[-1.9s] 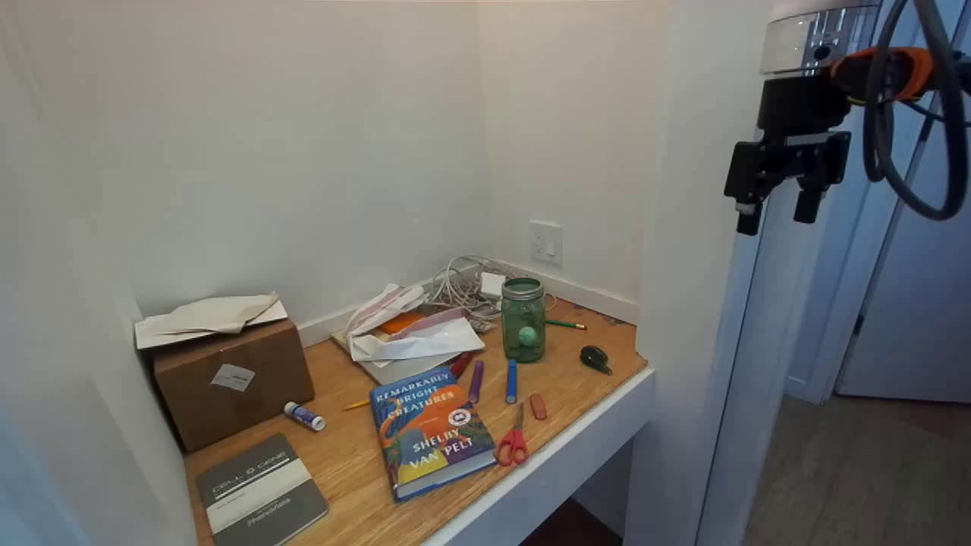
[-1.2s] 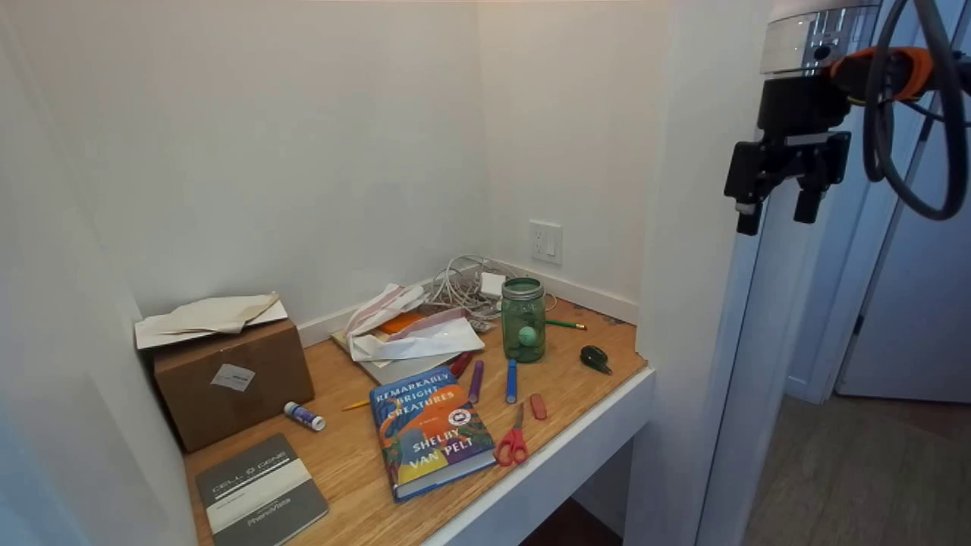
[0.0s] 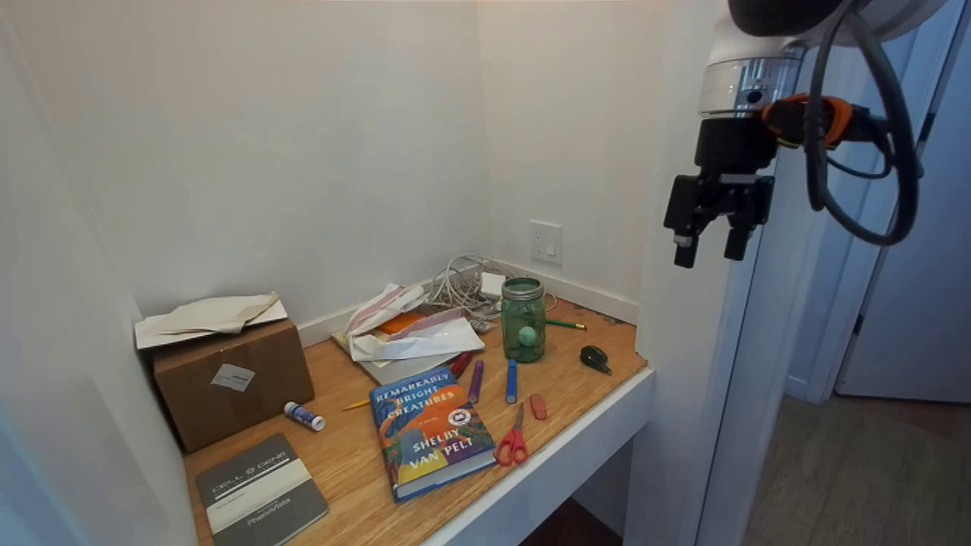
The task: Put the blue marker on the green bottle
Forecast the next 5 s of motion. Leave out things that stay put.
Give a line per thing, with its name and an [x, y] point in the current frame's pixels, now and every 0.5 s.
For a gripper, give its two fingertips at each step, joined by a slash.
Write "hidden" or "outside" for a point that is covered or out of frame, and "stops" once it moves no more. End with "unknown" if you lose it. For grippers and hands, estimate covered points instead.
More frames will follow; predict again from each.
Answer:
gripper: [735, 258]/[688, 264] [701, 273]/[656, 281] [701, 272]/[656, 280] [699, 273]/[655, 281] [620, 279]/[567, 291] [569, 297]/[522, 313] [560, 309]/[515, 325] [556, 345]/[514, 356] [544, 362]/[503, 373] [535, 371]/[499, 379] [523, 384]/[509, 386]

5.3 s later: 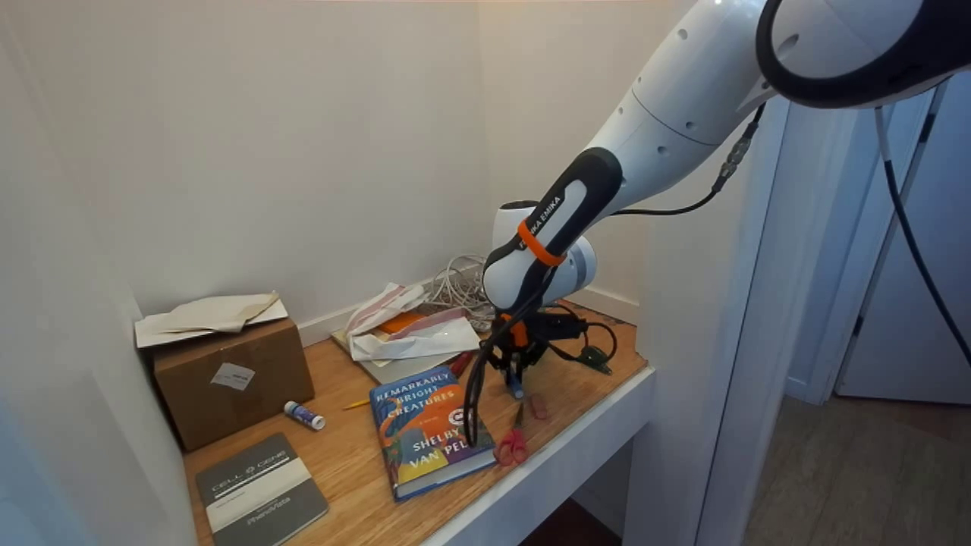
blue marker: [513, 378] [504, 345] [500, 311] [512, 284] [519, 284] [517, 283] stops
gripper: [517, 381]/[509, 382] [509, 349]/[500, 350] [501, 318]/[492, 319] [517, 287]/[509, 288] [528, 290]/[520, 292] [523, 287]/[516, 289] [522, 284]/[510, 288] [530, 278]/[498, 286] [528, 260]/[491, 270] [524, 256]/[485, 266] [531, 271]/[490, 283]

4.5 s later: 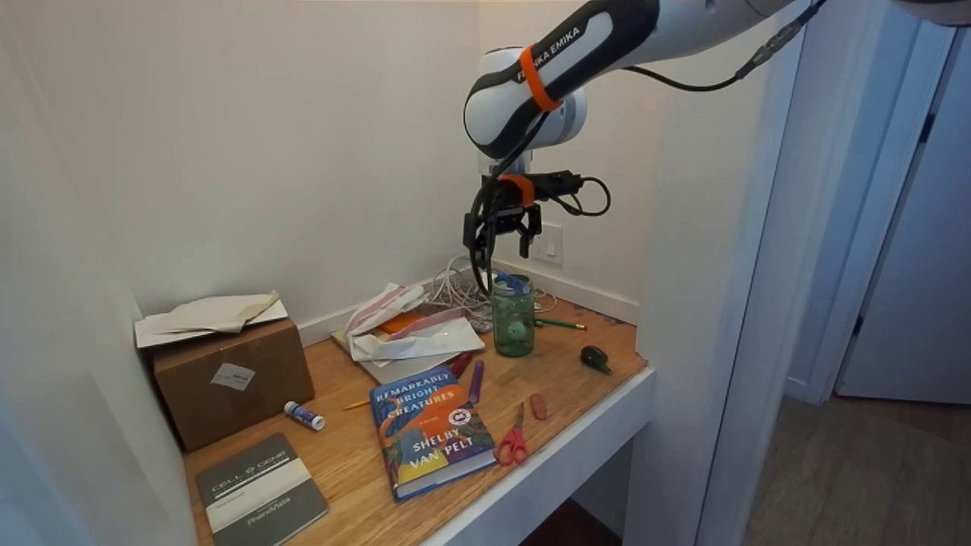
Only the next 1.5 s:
gripper: [524, 257]/[485, 267] [532, 272]/[490, 284] [544, 282]/[501, 296] [545, 283]/[503, 297]

